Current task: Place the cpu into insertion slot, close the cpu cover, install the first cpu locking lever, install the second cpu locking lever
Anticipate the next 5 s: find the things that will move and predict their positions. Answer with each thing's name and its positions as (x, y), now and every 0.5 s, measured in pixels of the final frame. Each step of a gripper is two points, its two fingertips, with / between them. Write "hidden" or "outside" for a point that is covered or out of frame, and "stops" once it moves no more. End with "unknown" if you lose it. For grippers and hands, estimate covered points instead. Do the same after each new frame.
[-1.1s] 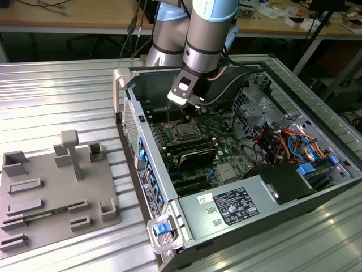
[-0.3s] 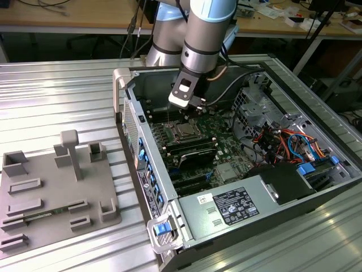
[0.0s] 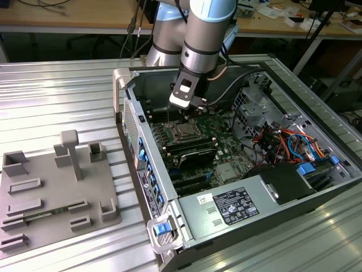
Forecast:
gripper: (185, 120)/(185, 120) (185, 120)/(185, 120) (185, 120)/(185, 119) (186, 119)/(185, 119) (186, 117)/(186, 117) (186, 117)/(186, 117) (184, 117)/(184, 117) (182, 118)/(182, 118) (179, 119)/(179, 119) stops

